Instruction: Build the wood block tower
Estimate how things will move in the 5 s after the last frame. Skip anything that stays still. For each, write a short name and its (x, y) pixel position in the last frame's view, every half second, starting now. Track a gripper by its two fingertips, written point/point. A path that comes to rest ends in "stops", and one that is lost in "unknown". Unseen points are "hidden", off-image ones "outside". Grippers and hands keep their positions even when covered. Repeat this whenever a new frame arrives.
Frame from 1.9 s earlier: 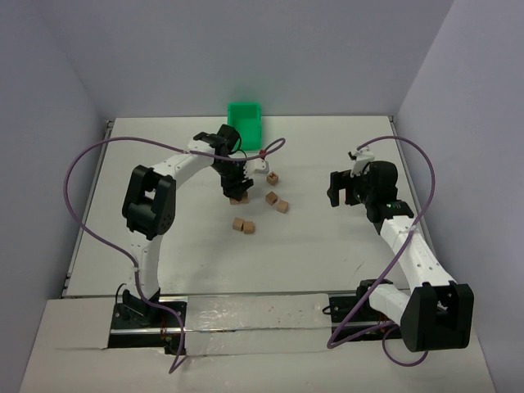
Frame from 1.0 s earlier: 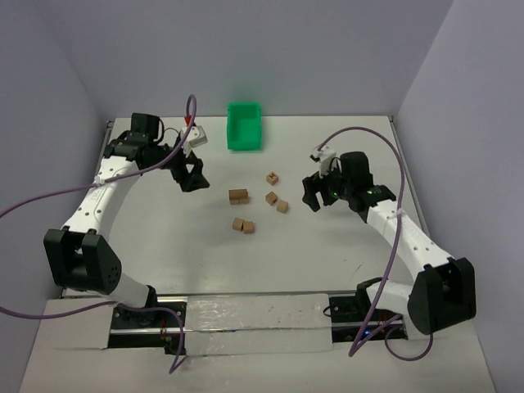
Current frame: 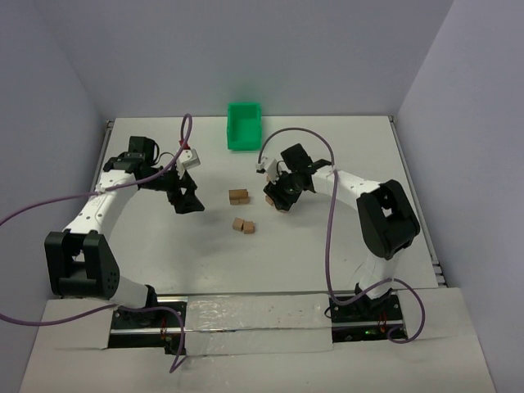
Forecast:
wooden cube: (282, 206) (282, 206) (282, 204) (259, 174) (244, 188) (242, 188) (241, 188) stops
robot's left gripper: (197, 188)/(204, 208) (197, 187)/(204, 208) (198, 188)/(205, 208) (192, 177)/(200, 191) (178, 172)/(191, 183) (172, 168)/(186, 177) stops
robot's right gripper: (277, 208)/(284, 196) (280, 208)/(285, 197) (281, 207)/(284, 198) (258, 176)/(259, 167) (244, 190)/(244, 182) (240, 191)/(240, 182) (240, 191)/(240, 182) (239, 193)/(239, 184) stops

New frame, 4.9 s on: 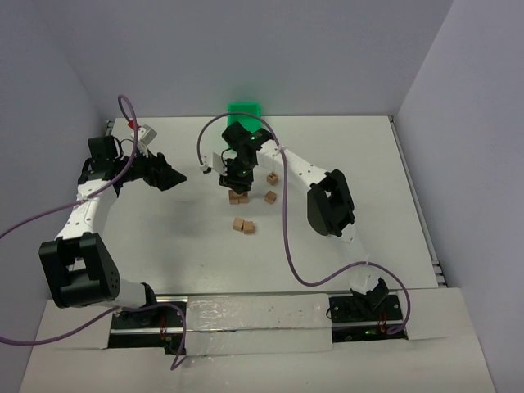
wooden cube: (238, 223) (238, 223) (238, 223) (238, 223) (238, 223) (238, 223) (238, 224) (234, 211) (231, 187) (233, 179) (234, 183)
robot's left gripper: (172, 167)/(186, 177) (172, 167)/(186, 177) (176, 167)/(187, 182) (229, 206)/(229, 222) (234, 215)/(233, 232) (238, 216)/(236, 233) (239, 219)/(238, 228) (235, 209)/(235, 219) (229, 182)/(231, 190) (232, 177)/(233, 185) (233, 182)/(234, 190)
robot's right gripper: (238, 194)/(238, 184) (236, 199)/(236, 178) (246, 158)/(254, 130) (299, 181)/(314, 162) (301, 183)/(315, 165) (300, 188)/(313, 170) (300, 188)/(313, 170) (300, 191)/(312, 174) (300, 192)/(313, 175) stops

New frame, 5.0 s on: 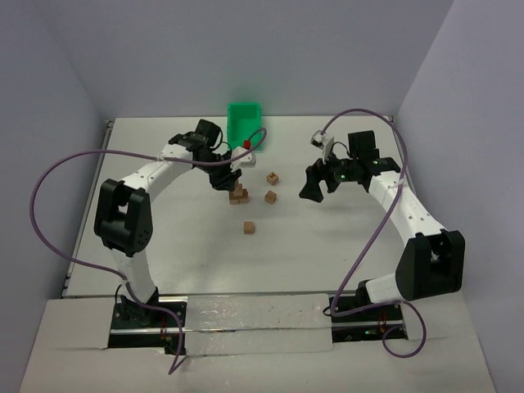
robot's left gripper: (233, 182)/(234, 190) (235, 180)/(236, 188) (236, 181)/(237, 188) (237, 181)/(238, 189) (237, 181)/(238, 189) (236, 173)/(238, 191) (232, 169)/(236, 188) (248, 212)/(250, 231) (251, 214)/(253, 235) (251, 218)/(251, 234) (250, 219)/(250, 229)

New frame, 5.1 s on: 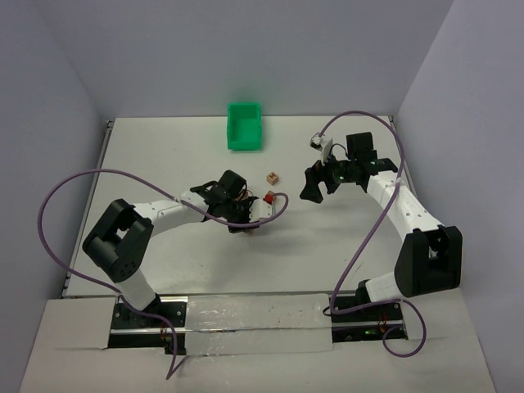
wooden cube: (249, 228) (247, 229) (240, 209) (228, 177) (230, 176) (233, 177) stops
robot's left gripper: (250, 218)/(250, 231) (249, 224)/(249, 233) (245, 218)/(245, 226) (227, 170)/(229, 179) (230, 172)/(232, 180) (234, 174)/(235, 182) stops

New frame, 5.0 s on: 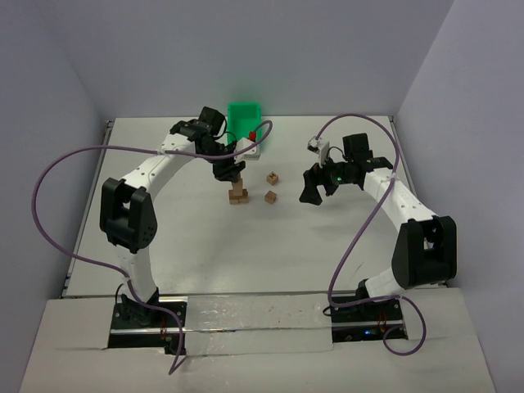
wooden cube: (270, 197) (270, 197) (270, 197) (270, 197) (270, 197) (270, 197) (270, 197) (270, 197) (270, 197) (272, 198) (265, 168)
robot's left gripper: (237, 173)/(238, 182) (237, 172)/(238, 182) (235, 157)/(237, 182) (191, 129)/(210, 151) (188, 144)/(206, 163) (191, 146)/(208, 165) (191, 148)/(208, 167) (191, 148)/(208, 167) (192, 149)/(208, 167) (193, 152)/(209, 170) (187, 153)/(204, 168)
robot's right gripper: (300, 199)/(313, 183) (300, 199)/(313, 184) (300, 198)/(314, 183) (275, 196)/(289, 182) (272, 197)/(283, 187) (267, 195)/(277, 186) (265, 196)/(275, 186) (263, 199)/(275, 187) (267, 199)/(274, 191) (269, 199)/(274, 193) (265, 166)/(269, 159)

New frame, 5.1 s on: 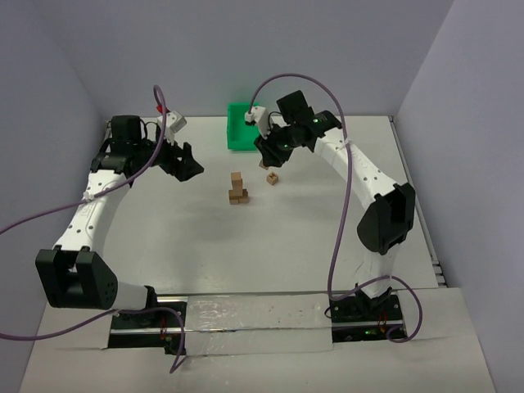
wooden cube: (264, 163) (251, 154) (241, 165) (238, 169) (236, 170) stops
robot's left gripper: (186, 154)/(203, 168) (174, 155)/(190, 165) stops
robot's right gripper: (264, 164)/(268, 156) (252, 156)/(254, 147) (240, 167)/(242, 159) (238, 173)/(240, 164) (236, 175)/(237, 166) (234, 175)/(236, 166) (234, 175)/(236, 166) (234, 174)/(236, 166) (234, 174)/(236, 165) (234, 175)/(235, 166) (233, 180)/(236, 161)

